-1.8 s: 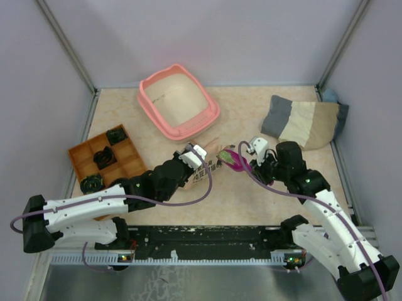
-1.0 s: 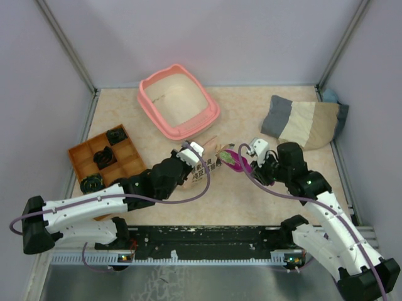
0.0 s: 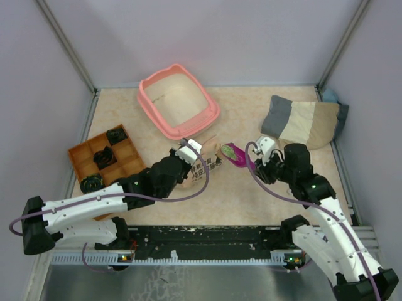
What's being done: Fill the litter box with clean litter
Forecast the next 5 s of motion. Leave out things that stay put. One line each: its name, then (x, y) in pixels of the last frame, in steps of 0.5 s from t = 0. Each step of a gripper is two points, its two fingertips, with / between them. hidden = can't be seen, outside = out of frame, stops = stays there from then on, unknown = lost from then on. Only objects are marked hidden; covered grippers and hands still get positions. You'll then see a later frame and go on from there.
magenta plastic scoop: (242, 161) (242, 148) (242, 140) (242, 137) (237, 133) (222, 118) (207, 105) (198, 105) (198, 106) (205, 107) (217, 113)
peach printed litter bag: (202, 162) (202, 162) (203, 164) (206, 168) (205, 173) stops
robot's left gripper: (188, 152)/(188, 152) (187, 151)/(187, 151) (190, 157)/(190, 157) (200, 168)/(200, 169) (185, 156)/(202, 172) (166, 158)/(185, 174) (150, 158)/(169, 172) (141, 156)/(161, 169) (139, 155)/(159, 168) (141, 156)/(160, 169) (160, 160)/(177, 174)
robot's right gripper: (254, 169)/(256, 166) (253, 164)/(256, 160) (254, 148)/(257, 145) (253, 149)/(257, 146) (248, 143)/(251, 140) (232, 125)/(235, 122) (219, 107)/(220, 103) (212, 106)/(212, 102) (211, 99)/(211, 95) (211, 106)/(212, 102) (230, 118)/(233, 114)

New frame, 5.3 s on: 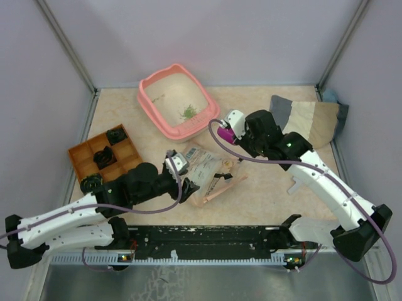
magenta plastic scoop: (235, 139) (251, 143) (254, 149) (256, 157) (256, 169) (251, 174) (244, 172) (238, 170) (232, 169) (225, 166) (226, 166)
robot's left gripper: (188, 172)/(199, 186) (210, 184)/(216, 196) (216, 192)/(221, 204) (219, 197)/(219, 197) (213, 192)/(213, 192) (212, 192)/(212, 192) (202, 180)/(207, 186) (180, 162)/(190, 166) (175, 164)/(187, 166) (178, 167)/(188, 170) (179, 168)/(189, 171)
robot's right gripper: (246, 145)/(249, 141) (261, 151)/(265, 147) (264, 157)/(268, 153) (264, 162)/(268, 158) (269, 177)/(271, 173) (260, 178)/(262, 174) (253, 175)/(255, 171) (247, 173)/(249, 169) (240, 172)/(242, 169) (233, 168)/(234, 164) (233, 168)/(234, 164)

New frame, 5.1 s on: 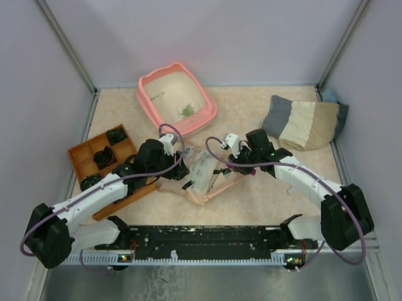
magenta plastic scoop: (227, 166) (235, 166) (239, 168) (243, 169) (244, 168) (247, 168) (248, 168) stops
robot's left gripper: (179, 168)/(189, 171) (180, 167)/(190, 170) (180, 165)/(190, 169) (179, 165)/(189, 169) (191, 168)/(199, 173) (203, 180)/(210, 189) (200, 175)/(208, 184) (198, 174)/(207, 183) stops
robot's right gripper: (235, 168)/(237, 164) (243, 169)/(245, 166) (248, 172)/(251, 168) (250, 175)/(253, 172) (253, 175)/(256, 172) (256, 176)/(259, 173) (258, 176)/(261, 172) (260, 176)/(263, 172) (261, 177)/(264, 174) stops

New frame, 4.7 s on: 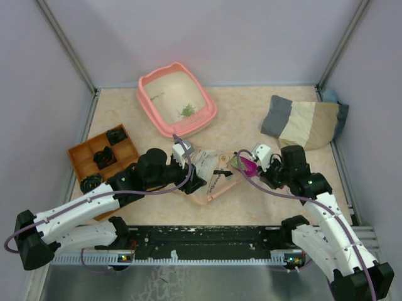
magenta plastic scoop: (251, 169) (251, 169) (251, 169) (251, 170) (251, 170) (251, 170) (252, 169) (252, 168) (240, 156) (234, 134) (230, 120)
robot's left gripper: (197, 172)/(206, 182) (197, 172)/(206, 182) (199, 168)/(209, 175) (205, 164)/(213, 168) (208, 162)/(215, 165) (205, 161)/(212, 163) (203, 161)/(211, 163) (203, 158)/(210, 160) (186, 142)/(196, 144) (175, 149)/(187, 153) (161, 156)/(179, 167)
robot's right gripper: (262, 177)/(265, 174) (262, 178)/(265, 174) (262, 179)/(265, 175) (261, 179)/(264, 175) (261, 178)/(264, 175) (262, 178)/(265, 175) (263, 178)/(266, 174) (262, 177)/(265, 173) (251, 165)/(254, 162) (247, 145)/(250, 142) (239, 129)/(242, 126)

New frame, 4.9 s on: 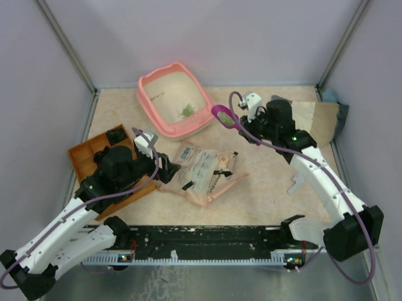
magenta plastic scoop: (232, 122) (215, 111) (202, 107) (197, 106) (202, 107) (212, 101) (229, 123) (240, 146) (251, 169) (245, 167) (239, 167)
robot's left gripper: (162, 155)/(180, 165) (155, 159)/(172, 171) (138, 154)/(159, 163) (121, 152)/(144, 158) (118, 152)/(141, 157) (127, 152)/(150, 158) (161, 158)/(176, 167) (187, 164)/(195, 172) (199, 179)/(206, 186) (208, 190)/(213, 196) (213, 202)/(217, 209)
robot's right gripper: (240, 131)/(244, 128) (225, 115)/(227, 112) (216, 104)/(217, 99) (211, 100)/(210, 96) (214, 106)/(213, 102) (222, 105)/(223, 100) (247, 138)/(250, 134) (262, 166)/(264, 162) (262, 174)/(264, 170) (255, 171)/(257, 167) (247, 171)/(249, 167)

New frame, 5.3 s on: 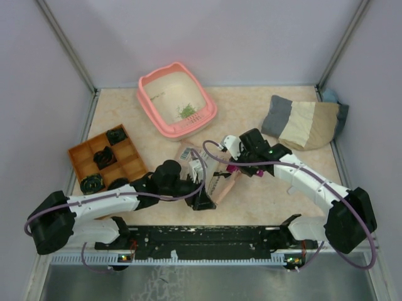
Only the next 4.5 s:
magenta plastic scoop: (234, 166) (231, 166) (227, 163) (224, 158) (227, 157) (235, 158) (240, 160) stops
robot's left gripper: (210, 199)/(216, 206) (185, 171)/(196, 175) (179, 172)/(190, 174) (178, 171)/(187, 172) (178, 173)/(188, 173) (179, 172)/(189, 172) stops
robot's right gripper: (243, 170)/(245, 167) (239, 170)/(241, 166) (233, 166)/(235, 163) (226, 160)/(228, 156) (237, 160)/(238, 157) (244, 164)/(247, 161) (249, 166)/(251, 163) stops

